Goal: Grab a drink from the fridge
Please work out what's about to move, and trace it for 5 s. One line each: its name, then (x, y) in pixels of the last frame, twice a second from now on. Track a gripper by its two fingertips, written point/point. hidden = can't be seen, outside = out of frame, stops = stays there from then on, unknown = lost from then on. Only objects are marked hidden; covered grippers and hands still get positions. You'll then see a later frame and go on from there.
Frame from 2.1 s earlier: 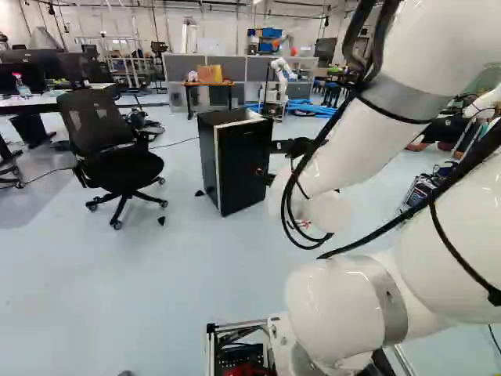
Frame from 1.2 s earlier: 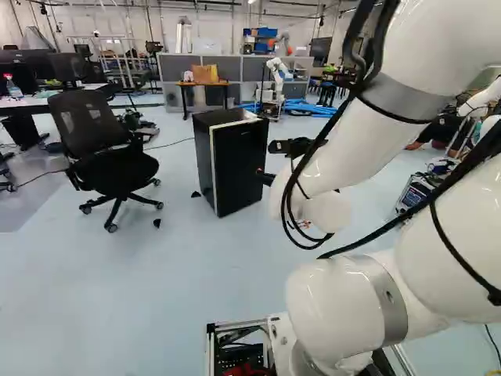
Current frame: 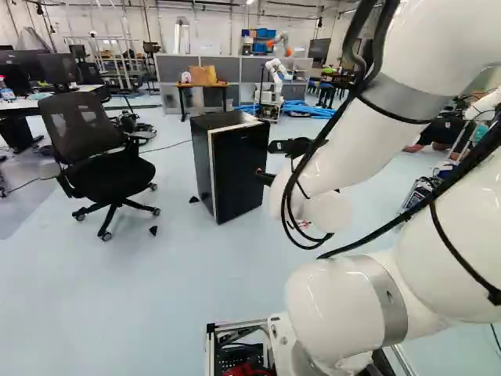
black mini fridge door: (240, 172) (240, 174) (239, 176) (239, 178) (244, 181) (252, 183) (262, 185) (272, 187) (280, 190) (289, 193) (296, 196)

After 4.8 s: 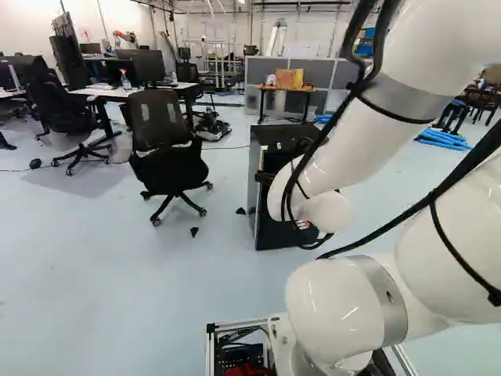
black mini fridge door: (295, 195) (297, 197) (299, 200) (294, 203) (291, 206) stops
robot's right gripper: (259, 171)/(293, 170) (259, 171)/(293, 170) (259, 171)/(293, 170) (259, 171)/(293, 170) (259, 171)/(293, 170) (258, 171)/(292, 170) (255, 171)/(289, 171) (252, 171)/(286, 173) (250, 171)/(285, 177) (248, 171)/(283, 179) (243, 169)/(277, 179)

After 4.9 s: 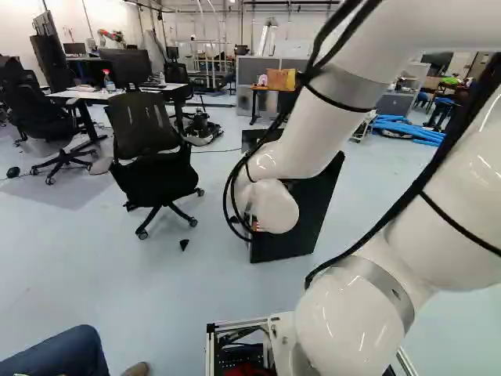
robot's right gripper: (244, 169)/(278, 178) (240, 170)/(273, 179) (236, 172)/(268, 180) (233, 173)/(265, 181) (237, 172)/(267, 181) (243, 171)/(271, 181) (245, 168)/(271, 180) (248, 166)/(272, 178) (252, 164)/(276, 178) stops

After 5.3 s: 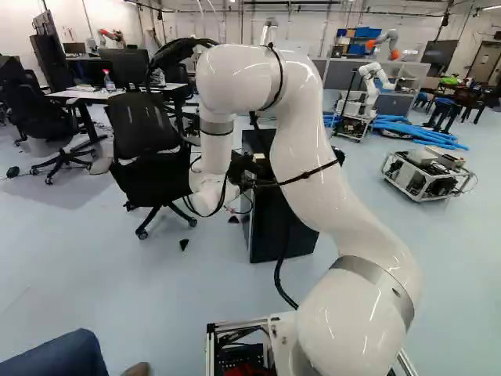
robot's right gripper: (254, 164)/(278, 178) (255, 164)/(279, 177) (255, 163)/(279, 176) (255, 162)/(279, 176) (257, 162)/(281, 175) (258, 164)/(283, 177) (259, 169)/(286, 181) (260, 172)/(288, 183) (259, 172)/(287, 183) (255, 168)/(281, 180) (259, 165)/(284, 178)

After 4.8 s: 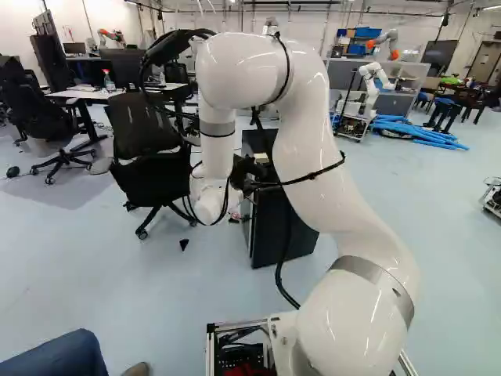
black mini fridge door: (291, 210) (291, 209) (292, 210) (292, 213) (293, 216) (296, 221) (301, 227) (311, 232) (320, 236) (331, 238) (342, 239)
robot's right gripper: (257, 166)/(283, 178) (261, 164)/(285, 178) (263, 165)/(287, 179) (266, 167)/(291, 182) (271, 172)/(296, 187) (278, 177)/(304, 193) (289, 183)/(317, 200) (305, 191)/(334, 211) (325, 198)/(353, 223) (348, 203)/(366, 234) (364, 208)/(370, 241)

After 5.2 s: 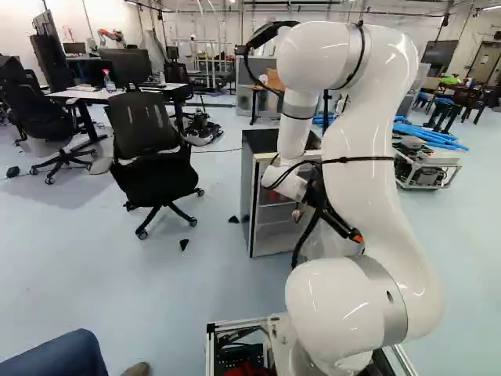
black mini fridge door: (347, 239) (361, 235) (367, 231) (371, 229) stops
robot's right gripper: (371, 207)/(373, 240) (385, 206)/(381, 237) (398, 204)/(389, 233) (405, 200)/(395, 229) (402, 198)/(398, 227) (393, 194)/(402, 224) (377, 190)/(397, 218) (358, 188)/(386, 213) (339, 187)/(371, 207) (321, 183)/(353, 198) (303, 182)/(335, 191)

